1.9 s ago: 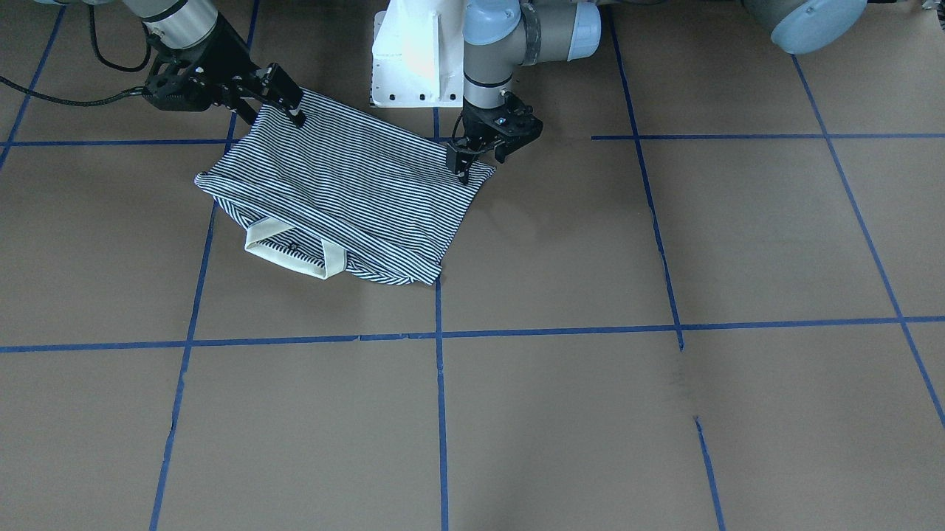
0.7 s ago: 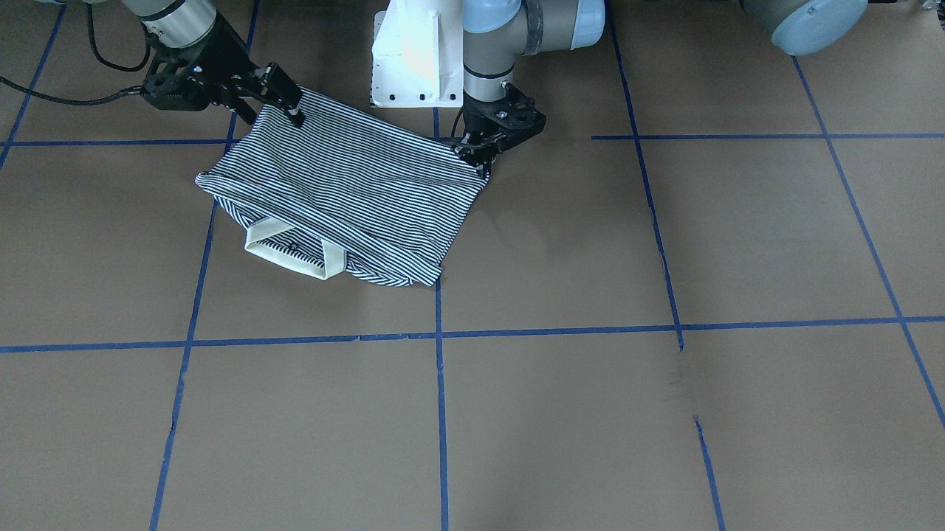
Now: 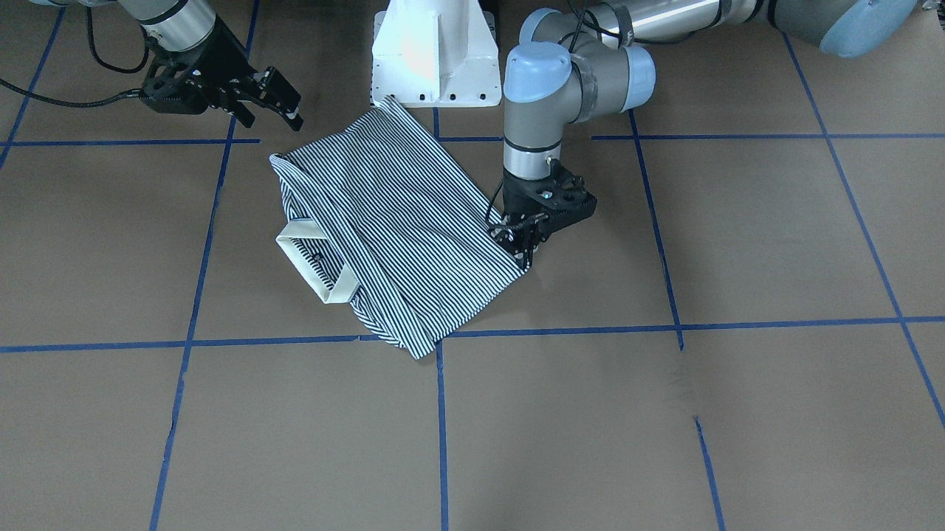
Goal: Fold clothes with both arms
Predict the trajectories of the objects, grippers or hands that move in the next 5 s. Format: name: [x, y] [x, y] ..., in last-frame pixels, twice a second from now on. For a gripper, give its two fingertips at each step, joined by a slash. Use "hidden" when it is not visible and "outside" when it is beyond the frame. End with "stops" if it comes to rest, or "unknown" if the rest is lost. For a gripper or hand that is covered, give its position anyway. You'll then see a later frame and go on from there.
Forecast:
striped shirt with white collar: [394, 229] [411, 253] [428, 277] [439, 292] stops
robot's left gripper: [523, 262]/[521, 263] [529, 358]/[527, 359] [521, 401]/[516, 402] [543, 406]/[488, 415] [568, 312]/[508, 316] [582, 219]/[522, 218] [582, 210]/[523, 209] [580, 209]/[522, 207] [576, 206]/[518, 204] [571, 203]/[512, 201] [570, 201]/[511, 197]
robot's right gripper: [300, 127]/[255, 125] [298, 139]/[253, 135] [297, 146]/[252, 142] [305, 153]/[259, 152] [325, 166]/[274, 167] [380, 183]/[329, 183] [388, 189]/[339, 192] [384, 185]/[336, 188] [372, 186]/[324, 187] [340, 187]/[290, 187] [355, 194]/[302, 199]

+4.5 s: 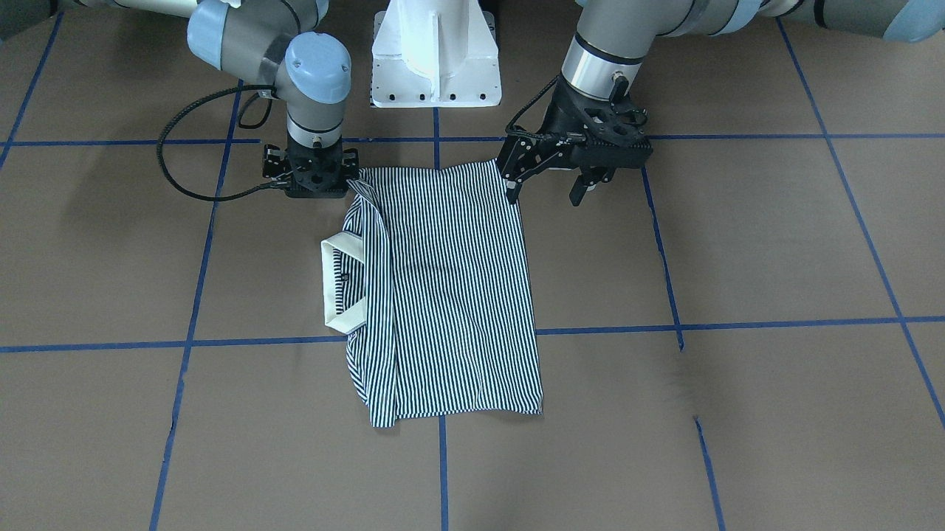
robot's right gripper: [338, 187]/[287, 187] [360, 196]/[307, 201] [388, 197]/[339, 205] [385, 197]/[338, 204] [378, 199]/[331, 207] [365, 202]/[317, 207] [331, 209]/[281, 213] [346, 216]/[294, 224] [381, 219]/[331, 228] [378, 220]/[330, 228] [360, 227]/[311, 235]

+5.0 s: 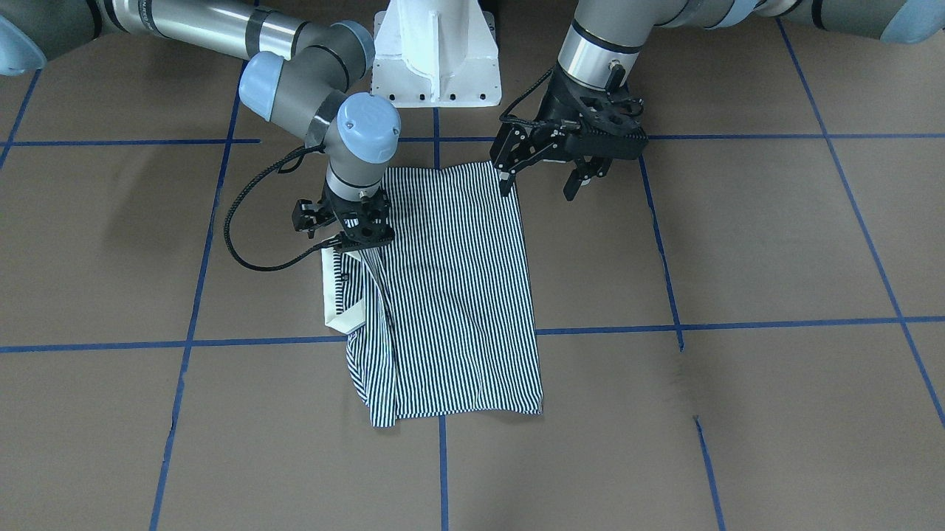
striped shirt with white collar: [439, 292] [419, 288] [418, 288] [418, 288] [418, 288] [418, 288] [416, 291] stops
robot's left gripper: [564, 198]/[505, 193] [563, 197]/[504, 193] [563, 197]/[504, 192] [567, 198]/[507, 194] [570, 200]/[511, 196] [571, 202]/[512, 198] [571, 201]/[511, 197] [568, 198]/[509, 194] [562, 192]/[504, 188] [509, 183]/[460, 189] [482, 159]/[443, 174]
robot's right gripper: [362, 226]/[313, 234] [303, 240]/[249, 248] [296, 247]/[240, 257] [362, 292]/[307, 304] [378, 315]/[325, 328] [367, 318]/[315, 331] [345, 329]/[292, 344] [259, 374]/[195, 396] [285, 368]/[220, 392] [295, 311]/[231, 331] [292, 263]/[230, 279]

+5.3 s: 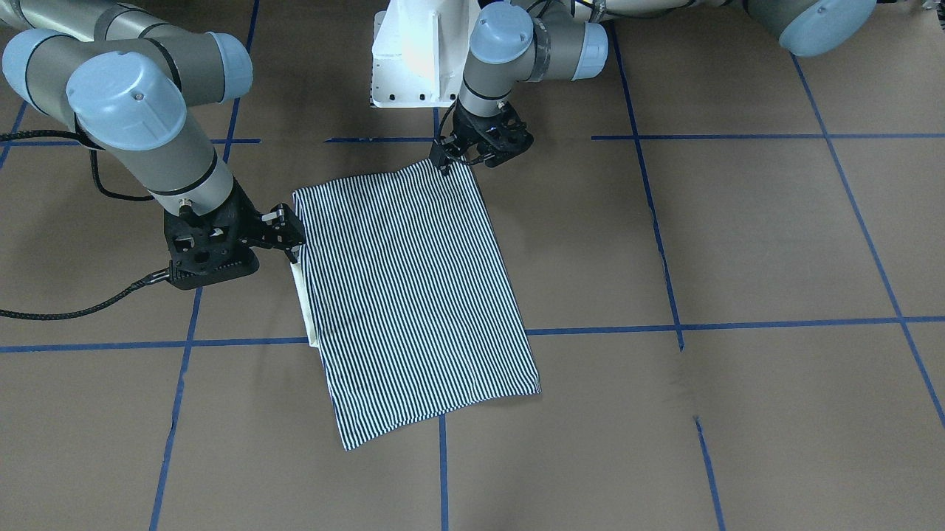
robot's left gripper: [478, 155]/[443, 172] [474, 155]/[441, 172] [467, 153]/[439, 169] [452, 161]/[446, 165] [457, 163]/[456, 164] [476, 160]/[475, 161] [485, 153]/[483, 153] [485, 153]/[484, 153] [482, 151]/[481, 151] stops
robot's right gripper: [293, 259]/[231, 275] [292, 259]/[230, 275] [292, 260]/[230, 275] [292, 260]/[229, 276] [291, 259]/[229, 273] [334, 229]/[279, 223] [374, 182]/[329, 165] [397, 163]/[361, 141] [394, 174]/[363, 148] [391, 183]/[360, 157] [394, 191]/[363, 164]

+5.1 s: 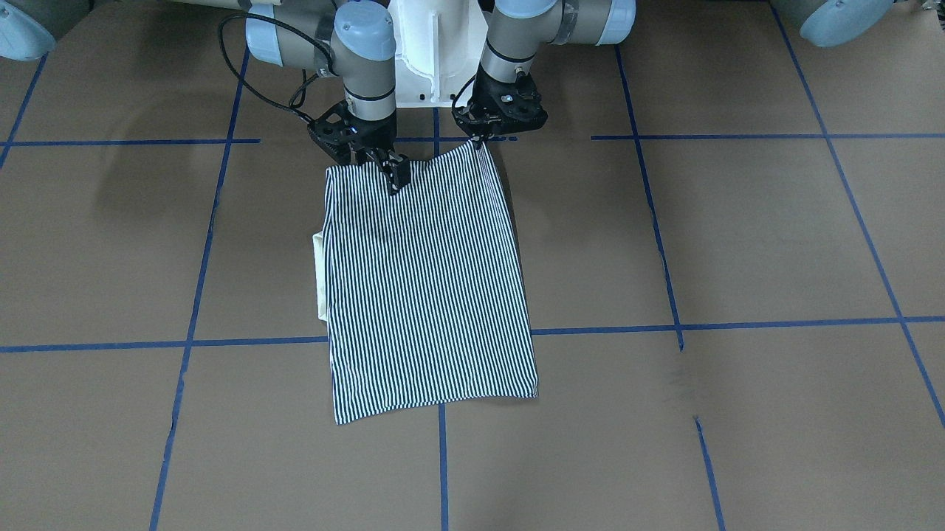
striped shirt with white collar: [425, 282] [425, 281] [425, 281] [425, 280] [425, 279] [425, 278] [431, 259] [436, 240] [442, 224] [442, 240] [442, 252]
robot's left gripper: [478, 147]/[476, 147] [477, 147]/[476, 147] [477, 146]/[476, 147] [476, 146]/[475, 146] [474, 145]/[473, 145] [472, 144]/[471, 144] [475, 138]/[473, 138] [483, 95]/[482, 95] [489, 100]/[488, 100] [486, 140]/[485, 140] [493, 180]/[491, 181]
robot's right gripper: [394, 193]/[364, 165] [390, 193]/[360, 165] [385, 192]/[356, 163] [382, 190]/[359, 168] [379, 186]/[363, 170] [373, 181]/[372, 180] [384, 169]/[382, 167] [399, 128]/[397, 126] [401, 131]/[400, 129] [406, 164]/[404, 163] [406, 209]/[404, 207]

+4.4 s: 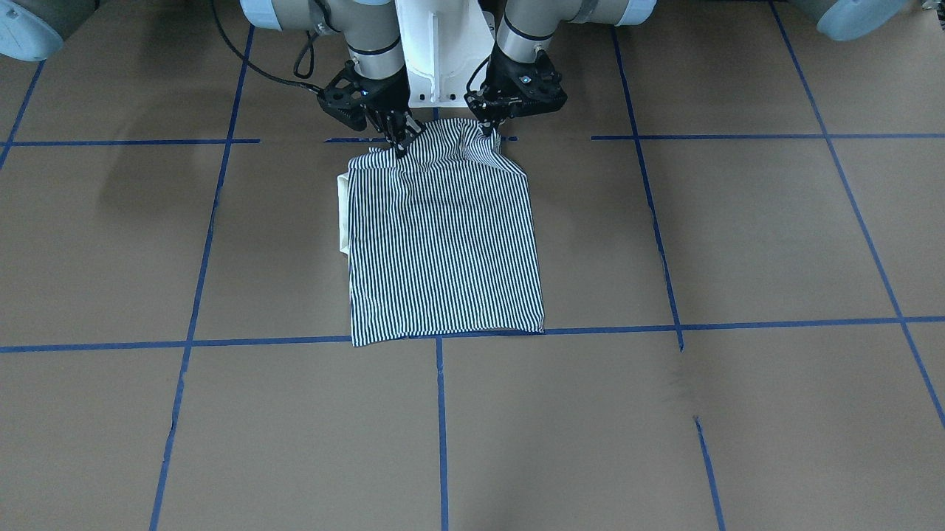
striped shirt with white collar: [442, 237] [442, 250] [442, 262] [442, 273] stops
robot's left gripper: [487, 134]/[486, 135] [487, 163]/[486, 163] [541, 291]/[531, 295] [585, 319]/[543, 336] [553, 302]/[511, 317] [529, 305]/[514, 311] [531, 304]/[511, 312] [534, 305]/[505, 316] [532, 304]/[504, 315] [527, 303]/[502, 313] [517, 310]/[515, 310]
robot's right gripper: [402, 156]/[401, 155] [407, 193]/[405, 192] [402, 321]/[394, 315] [385, 401]/[344, 373] [324, 408]/[278, 377] [278, 408]/[232, 377] [268, 411]/[222, 379] [264, 411]/[220, 379] [260, 411]/[216, 379] [258, 411]/[213, 380] [253, 413]/[208, 382]

